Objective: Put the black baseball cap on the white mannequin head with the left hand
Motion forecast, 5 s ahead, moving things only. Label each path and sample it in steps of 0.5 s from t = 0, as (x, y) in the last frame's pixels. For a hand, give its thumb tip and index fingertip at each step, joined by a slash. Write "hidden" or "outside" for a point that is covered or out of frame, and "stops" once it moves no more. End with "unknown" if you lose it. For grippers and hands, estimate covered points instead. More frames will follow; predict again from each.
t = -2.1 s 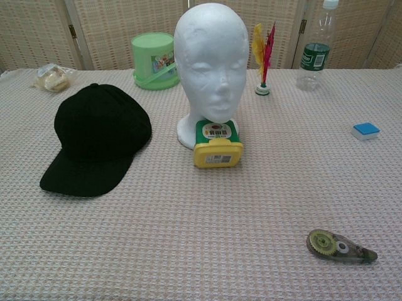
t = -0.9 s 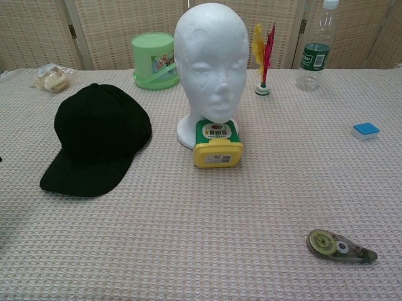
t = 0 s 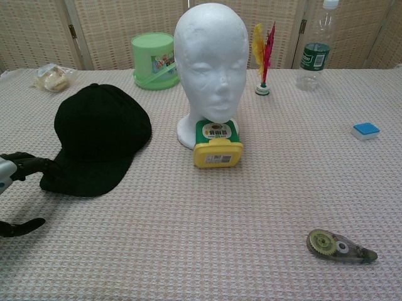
black baseball cap: (96, 140) (96, 140) (96, 140) (96, 140) (96, 140) (96, 140) (96, 140) (96, 140) (96, 140) (88, 126) (78, 106)
left robot hand: (45, 221)/(65, 175) (54, 211)/(70, 169) (61, 205)/(75, 166) (58, 200)/(73, 153) (59, 200)/(74, 149) (66, 199)/(79, 152) (73, 196)/(87, 161) (76, 193)/(88, 161) (76, 189)/(85, 167) (65, 171)/(67, 156) (45, 143)/(44, 131)

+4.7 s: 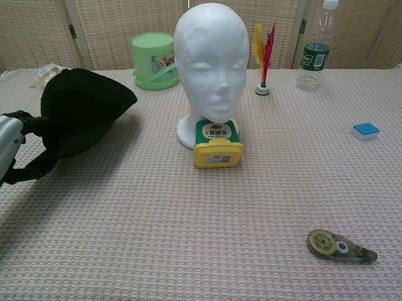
black baseball cap: (80, 114) (75, 98) (60, 88) (46, 73) (39, 33) (57, 2) (102, 0) (153, 0) (190, 1) (218, 3) (218, 7)
left robot hand: (57, 157)/(55, 144) (35, 130)/(33, 120) (14, 100)/(9, 86) outside outside outside outside outside outside outside outside

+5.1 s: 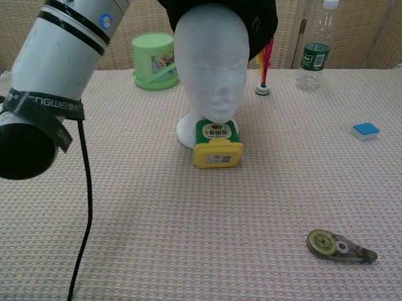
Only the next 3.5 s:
black baseball cap: (216, 8) (200, 16) (205, 32) (210, 35) stops
left robot hand: outside (175, 3)/(180, 0) (180, 26)/(190, 9) (185, 50)/(200, 21) (178, 64)/(203, 18) (155, 75)/(182, 18) (120, 86)/(145, 28) (77, 95)/(91, 38)

